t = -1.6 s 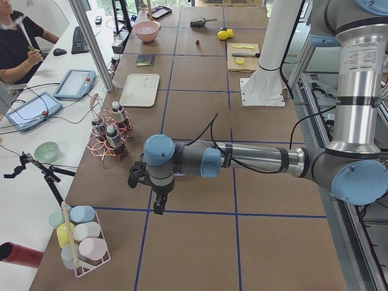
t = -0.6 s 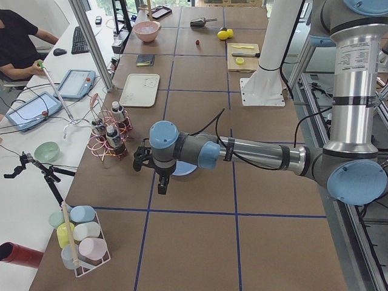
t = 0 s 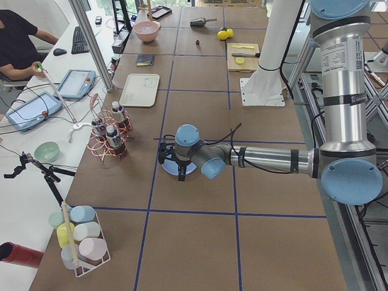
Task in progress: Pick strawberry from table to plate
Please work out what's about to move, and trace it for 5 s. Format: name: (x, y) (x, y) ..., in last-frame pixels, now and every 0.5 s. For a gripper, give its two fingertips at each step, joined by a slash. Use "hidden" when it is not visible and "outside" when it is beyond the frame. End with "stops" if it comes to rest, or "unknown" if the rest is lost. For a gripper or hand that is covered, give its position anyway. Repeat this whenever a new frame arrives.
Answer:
blue plate: (179, 164) (179, 163) (178, 163) (178, 163) (178, 163) (174, 150) (170, 136) (166, 122) (174, 111) (183, 99) (192, 89)
robot's left gripper: (181, 178)/(182, 160) (184, 181)/(185, 165) (180, 183)/(182, 167) (179, 181)/(179, 169) (178, 181)/(179, 171) (179, 175)/(179, 174) (179, 167)/(180, 166) (168, 134)/(168, 133) (179, 102)/(179, 102) (193, 96)/(193, 95) (197, 97)/(196, 96)

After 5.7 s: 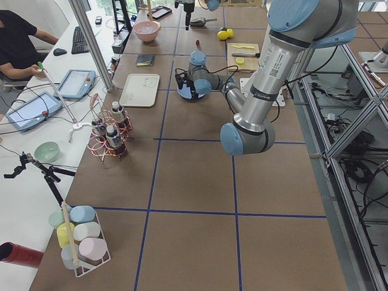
red strawberry: (198, 42) (198, 42) (198, 42) (198, 42) (197, 42) (195, 42) (193, 41) (190, 47) (190, 58) (193, 73) (194, 84)
robot's left gripper: (192, 99)/(189, 89) (184, 98)/(181, 86) (183, 99)/(180, 87) (181, 102)/(178, 89) (179, 102)/(177, 90) (178, 102)/(175, 90) (170, 107)/(169, 95) (159, 119)/(161, 107) (149, 138)/(156, 125) (141, 154)/(150, 140) (140, 156)/(149, 142)
robot's right gripper: (187, 30)/(188, 25) (194, 38)/(194, 32) (195, 42)/(196, 36) (196, 45)/(196, 39) (197, 45)/(197, 41) (197, 44)/(196, 42) (193, 43)/(193, 42) (187, 46)/(187, 45) (190, 60)/(190, 58) (193, 77)/(193, 75) (193, 87)/(193, 84)

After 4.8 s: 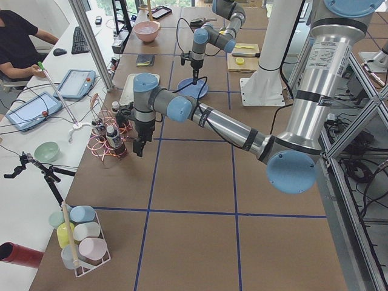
red strawberry: (195, 82) (193, 87) (193, 89) stops
robot's left gripper: (140, 156)/(149, 142) (140, 156)/(149, 143) (140, 158)/(148, 144) (137, 159)/(146, 145) (135, 160)/(144, 146) (138, 176)/(148, 159) (143, 196)/(153, 177) (154, 208)/(163, 187) (163, 213)/(171, 193) (168, 222)/(174, 200) (169, 220)/(175, 198)
robot's right gripper: (194, 84)/(194, 81) (192, 90)/(192, 87) (191, 92)/(191, 86) (186, 80)/(187, 71) (183, 48)/(183, 39) (186, 21)/(184, 14) (191, 3)/outside stops

